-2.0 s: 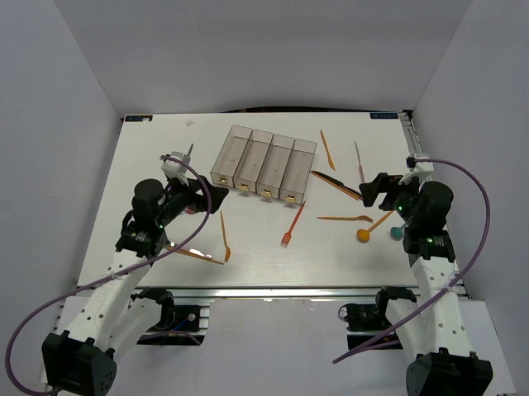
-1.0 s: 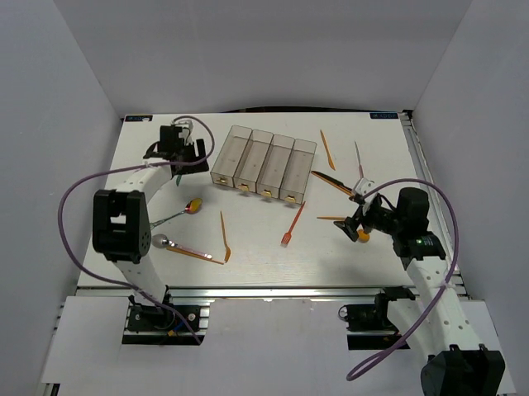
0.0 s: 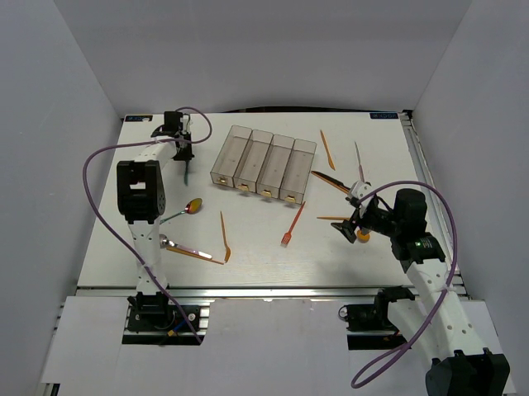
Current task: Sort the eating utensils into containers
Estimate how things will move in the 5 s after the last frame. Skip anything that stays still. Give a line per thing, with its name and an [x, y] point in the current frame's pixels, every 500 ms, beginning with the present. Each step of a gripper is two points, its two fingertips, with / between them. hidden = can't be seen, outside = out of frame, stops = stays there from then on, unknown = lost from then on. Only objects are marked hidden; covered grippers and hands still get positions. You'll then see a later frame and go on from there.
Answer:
teal plastic knife: [187, 163] [187, 153] [204, 137] [230, 143] [233, 149] [235, 156] stops
metal knife with pink handle: [360, 167] [360, 167] [360, 167] [360, 167] [360, 167] [360, 167] [360, 167] [360, 167] [360, 167] [360, 166] [344, 157]
robot's left gripper: [185, 159]/[187, 159] [181, 157]/[182, 157] [210, 127]/[210, 127] [231, 140]/[231, 140] [234, 141]/[235, 141] [230, 142]/[237, 142] [225, 154]/[237, 152] [206, 172]/[226, 174] [201, 174]/[221, 177] stops
robot's right gripper: [331, 223]/[345, 199] [331, 222]/[346, 198] [332, 222]/[347, 198] [332, 222]/[347, 198] [332, 221]/[347, 198] [332, 222]/[346, 198] [334, 211]/[352, 194] [348, 179]/[366, 170] [351, 177]/[366, 172] [361, 176]/[367, 174] [361, 166]/[361, 166]

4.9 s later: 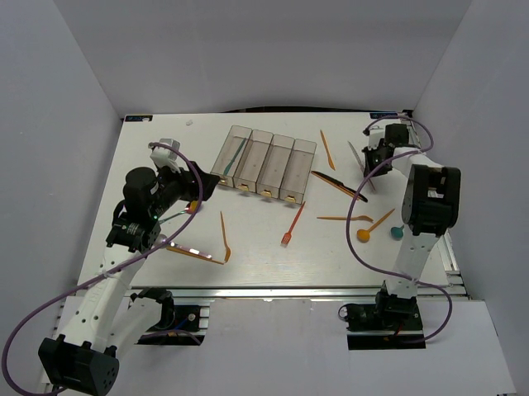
metal knife with pink handle: [362, 166] [294, 133] [230, 143] [231, 148] [236, 152] [239, 154] [238, 157] [237, 160] stops
robot's left gripper: [198, 173]/[219, 176] [193, 173]/[215, 175] [184, 173]/[206, 173] stops
robot's right gripper: [366, 174]/[366, 174] [304, 139]/[304, 139] [234, 150]/[234, 150] [230, 157]/[230, 157] [239, 162]/[239, 162] [239, 163]/[239, 163] [237, 164]/[237, 164] [236, 169]/[237, 170] [232, 168]/[237, 170] [234, 156]/[239, 156] [322, 121]/[334, 117]

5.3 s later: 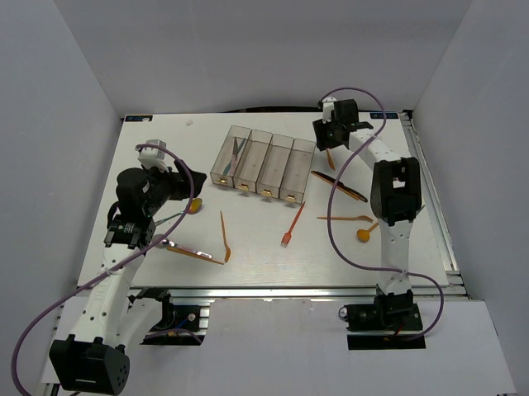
orange plastic knife: [327, 150] [327, 150] [332, 152] [339, 155] [335, 153] [305, 168] [288, 179] [284, 180] [283, 182] [282, 183] [267, 166]
robot's left gripper: [184, 174]/[205, 174] [184, 174]/[205, 174] [184, 174]/[205, 174] [186, 174]/[207, 175] [206, 178]/[222, 180] [248, 177]/[258, 174] [267, 173]/[276, 168] [269, 172]/[278, 167] [270, 171]/[278, 166] [282, 166]/[282, 166] [262, 144]/[263, 144]
robot's right gripper: [318, 146]/[330, 141] [322, 145]/[333, 141] [329, 147]/[333, 145] [334, 148]/[335, 148] [335, 138]/[335, 138] [292, 170]/[292, 170] [282, 177]/[282, 176] [282, 177]/[282, 177] [281, 178]/[281, 178] [281, 179]/[281, 179] [289, 176]/[292, 172]

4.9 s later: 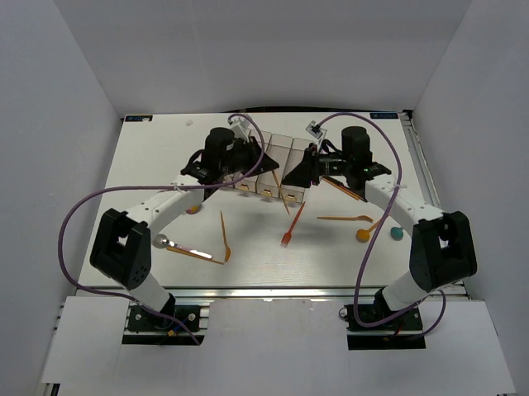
orange plastic knife: [278, 185] [255, 163] [239, 159] [228, 157] stops
robot's left gripper: [276, 164]/[276, 164] [219, 106]/[220, 106] [221, 124]/[223, 124] [225, 127]/[239, 129] [194, 156]/[221, 157] [193, 190]/[218, 192] [195, 188]/[220, 192] stops
robot's right gripper: [282, 181]/[285, 177] [296, 171]/[299, 166] [298, 172]/[301, 167] [306, 170]/[310, 164] [320, 170]/[326, 162] [334, 199]/[341, 187] [342, 207]/[347, 196] [349, 190]/[355, 182] [357, 198]/[365, 188] [361, 202]/[368, 191] [361, 194]/[367, 185]

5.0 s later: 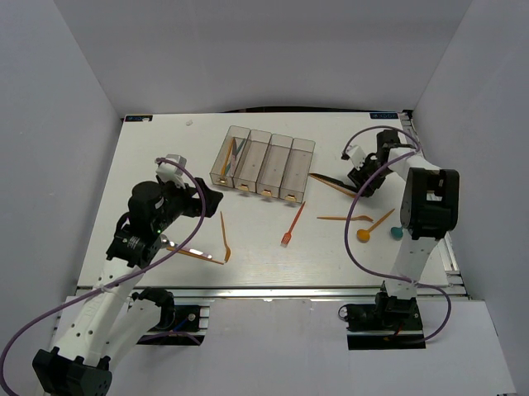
black knife: [338, 184] [339, 183] [341, 182] [349, 176] [351, 162] [327, 160] [326, 165] [308, 163] [268, 148] [225, 120] [224, 147]
robot's left gripper: [198, 189]/[222, 193] [198, 189]/[222, 193] [197, 189]/[221, 193] [205, 191]/[228, 196] [242, 184]/[253, 183] [289, 157]/[301, 154] [313, 157]/[324, 156] [329, 155]/[329, 155] [261, 131]/[261, 131] [226, 111]/[226, 111] [225, 131]/[229, 131]
robot's right gripper: [361, 195]/[367, 186] [351, 189]/[357, 180] [345, 184]/[347, 180] [356, 182]/[357, 181] [354, 164]/[356, 163] [328, 166]/[330, 165] [326, 168]/[328, 167] [326, 172]/[329, 169] [323, 179]/[337, 160] stops

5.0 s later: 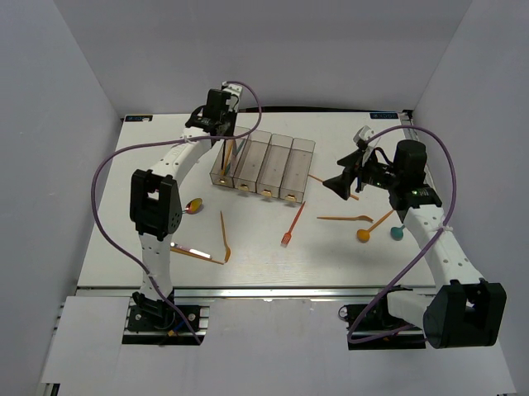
teal plastic spoon: [405, 224] [405, 224] [405, 224] [405, 224] [405, 224] hidden [405, 224] [405, 222] [403, 219] [395, 224] [332, 186]
robot's left gripper: [226, 131]/[228, 131] [221, 130]/[237, 133] [205, 164]/[229, 168] [203, 190]/[226, 196] [206, 193]/[229, 198] stops
robot's right gripper: [323, 181]/[337, 162] [325, 180]/[340, 161] [330, 192]/[340, 176] [350, 219]/[354, 198] [372, 229]/[374, 207] [403, 232]/[400, 213] [413, 232]/[408, 214] [412, 231]/[407, 215] [408, 225]/[407, 222] [403, 235]/[403, 234] [342, 203]/[342, 202]

